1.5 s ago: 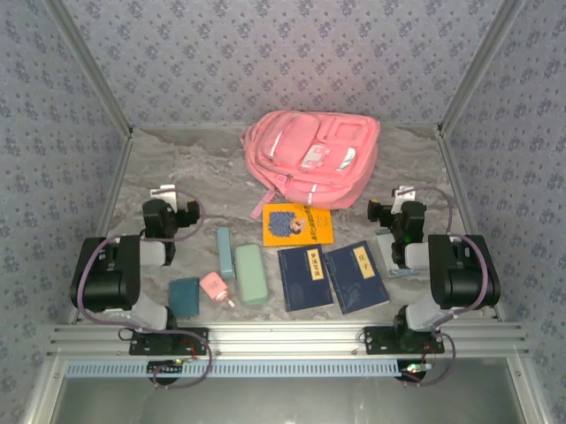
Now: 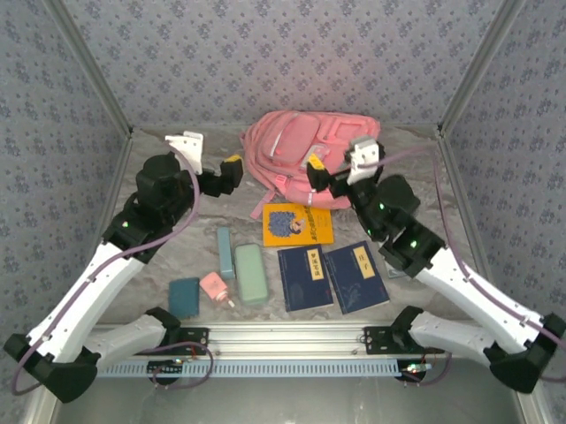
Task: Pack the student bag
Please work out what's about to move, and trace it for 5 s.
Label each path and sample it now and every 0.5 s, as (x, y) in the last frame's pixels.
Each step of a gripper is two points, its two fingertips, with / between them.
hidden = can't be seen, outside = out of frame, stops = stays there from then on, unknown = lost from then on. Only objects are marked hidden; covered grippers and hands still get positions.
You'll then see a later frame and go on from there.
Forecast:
pink backpack: (311, 158) (311, 158) (311, 158) (311, 158) (310, 158) (314, 157) (320, 155) (325, 170) (328, 176) stops
robot's left gripper: (199, 150)/(235, 157) (196, 203)/(228, 198) (196, 215)/(224, 217) (193, 217)/(222, 221) (194, 217)/(222, 221) (195, 218)/(222, 222) (211, 222)/(232, 226) (268, 215)/(288, 225) (289, 217)/(306, 226) (295, 218)/(304, 223) (294, 218)/(294, 218)
robot's right gripper: (316, 154)/(356, 141) (285, 132)/(313, 135) (274, 134)/(285, 140) (274, 140)/(280, 145) (274, 139)/(276, 141) (279, 134)/(279, 134) (308, 121)/(308, 122) (313, 138)/(313, 138) (318, 140)/(318, 140) (317, 142)/(318, 142) (317, 144)/(317, 145)

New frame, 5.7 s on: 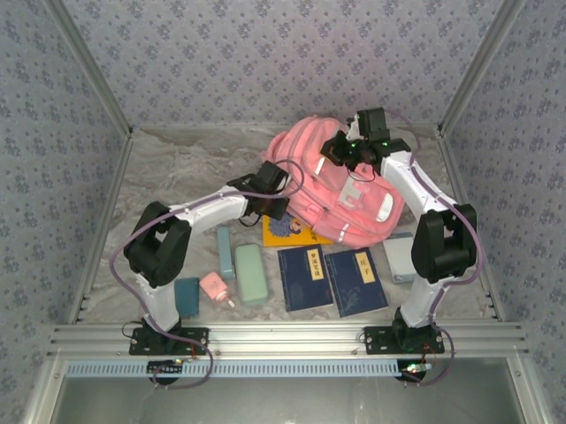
pink backpack: (333, 181) (333, 186) (329, 179) (326, 171) (321, 168) (320, 168) (321, 170) (322, 172) (328, 177) (335, 182) (340, 184)
robot's left gripper: (277, 206)/(277, 206) (264, 189)/(264, 189) (269, 183)/(269, 183) (283, 184)/(283, 184) (299, 199)/(299, 199) (310, 205)/(310, 205) (317, 213)/(317, 213) (318, 216)/(318, 216) (312, 221)/(312, 222) (305, 226)/(305, 226) (297, 224)/(297, 224)
robot's right gripper: (321, 152)/(321, 153) (321, 151)/(336, 159) (325, 225)/(332, 226) (348, 234)/(349, 234) (369, 206)/(373, 208) (340, 204)/(348, 216) (331, 198)/(336, 213) (332, 203)/(332, 203) (341, 207)/(341, 207) (355, 211)/(355, 211) (371, 210)/(371, 210)

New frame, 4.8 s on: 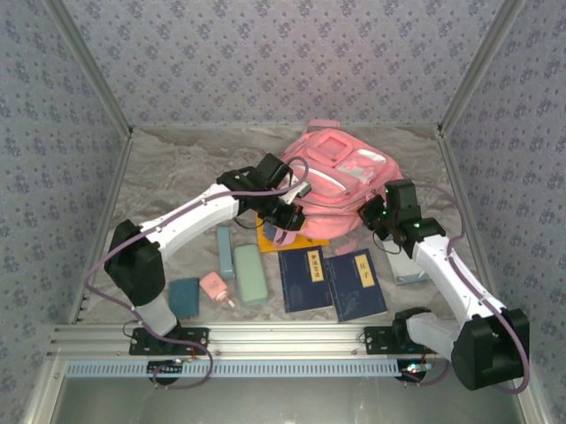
pink backpack: (339, 183) (342, 186) (346, 186) (349, 186) (351, 186) (351, 185) (353, 185) (336, 187) (328, 185) (327, 186) (331, 191)
robot's left gripper: (300, 225)/(301, 225) (294, 226)/(294, 226) (308, 226)/(308, 226) (331, 237)/(331, 237) (334, 240)/(334, 240) (332, 239)/(332, 239) (321, 226)/(321, 226) (305, 223)/(305, 223) (291, 215)/(291, 215) (280, 210)/(280, 210) (307, 226)/(307, 226)
robot's right gripper: (362, 211)/(362, 211) (377, 210)/(378, 212) (347, 201)/(358, 212) (339, 220)/(347, 234) (341, 221)/(346, 232) (347, 225)/(347, 225) (360, 218)/(360, 218) (354, 209)/(355, 209) (357, 199)/(357, 199) (356, 197)/(365, 200) (358, 193)/(373, 206)

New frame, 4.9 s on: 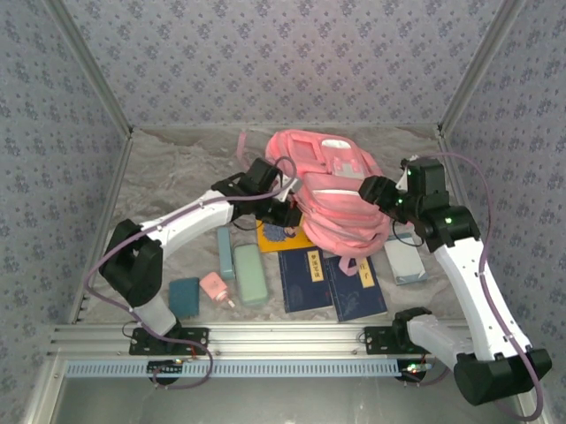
robot's left gripper: (300, 221)/(300, 221) (317, 231)/(317, 231) (317, 232)/(317, 232) (318, 221)/(318, 221) (304, 213)/(304, 213) (285, 201)/(295, 203) (282, 196)/(295, 199) (258, 226)/(274, 227) (210, 240)/(236, 234) (217, 239)/(236, 234) (219, 233)/(226, 231)
robot's right gripper: (363, 188)/(380, 199) (343, 222)/(355, 239) (344, 226)/(347, 231) (354, 218)/(354, 218) (355, 216)/(355, 216) (359, 221)/(359, 221) (354, 218)/(374, 232) (319, 245)/(342, 245) (288, 254)/(311, 247) (295, 249)/(317, 243) (302, 248)/(324, 243)

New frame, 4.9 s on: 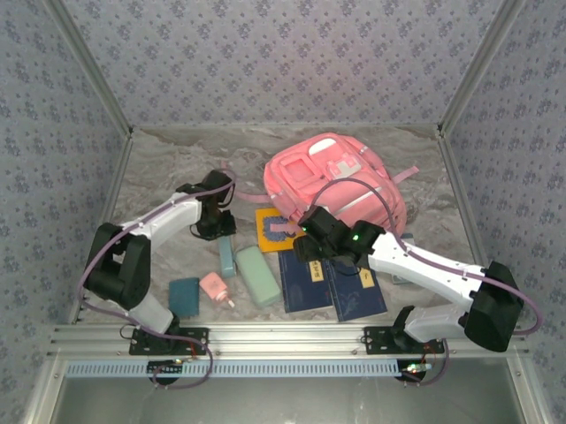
light blue stapler: (225, 252) (222, 229) (253, 219) (256, 222) (258, 226) (259, 229) (261, 232) (265, 232) (300, 224) (398, 202) (405, 203)
robot's left gripper: (221, 235)/(228, 233) (212, 210)/(220, 206) (242, 200)/(248, 196) (248, 203)/(254, 200) (251, 206)/(258, 203) (253, 210)/(260, 207) (255, 211)/(262, 209) (255, 212)/(261, 209) (257, 190)/(273, 187) (324, 187)/(337, 190) (345, 204)/(356, 207)
robot's right gripper: (301, 248)/(323, 243) (292, 233)/(315, 231) (271, 225)/(287, 227) (270, 219)/(281, 220) (273, 220)/(282, 220) (272, 219)/(282, 219) (269, 220)/(277, 220) (268, 222)/(270, 222) (306, 212)/(308, 213) (411, 204)/(413, 206) (421, 206)/(422, 208)

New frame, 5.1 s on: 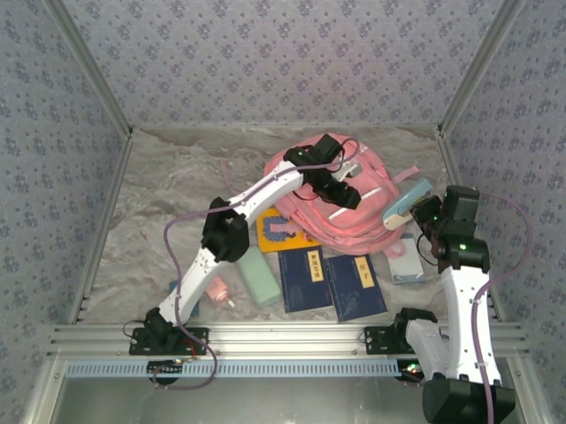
pink backpack: (337, 193) (337, 193) (332, 189) (309, 169) (282, 162) (265, 164) (265, 159) (264, 155) (257, 153) (253, 156) (251, 160)
light blue stapler: (407, 203) (405, 203) (403, 199) (399, 184) (375, 174) (346, 171) hidden hidden hidden hidden hidden
robot's left gripper: (346, 205)/(357, 208) (354, 207)/(361, 209) (361, 208)/(361, 208) (336, 160)/(336, 160) (281, 119)/(281, 119) (268, 124)/(268, 124) (271, 121)/(271, 121) (256, 105)/(256, 105) (249, 110)/(249, 110) (255, 121)/(255, 121) (252, 125)/(252, 125)
robot's right gripper: (421, 206)/(422, 208) (419, 205)/(420, 207) (417, 204)/(418, 206) (420, 188)/(421, 189) (383, 175)/(384, 176) (347, 171)/(348, 172) (304, 151)/(305, 152) (246, 157)/(257, 172) (279, 145)/(293, 159) (279, 168)/(302, 170) (215, 281)/(235, 259)

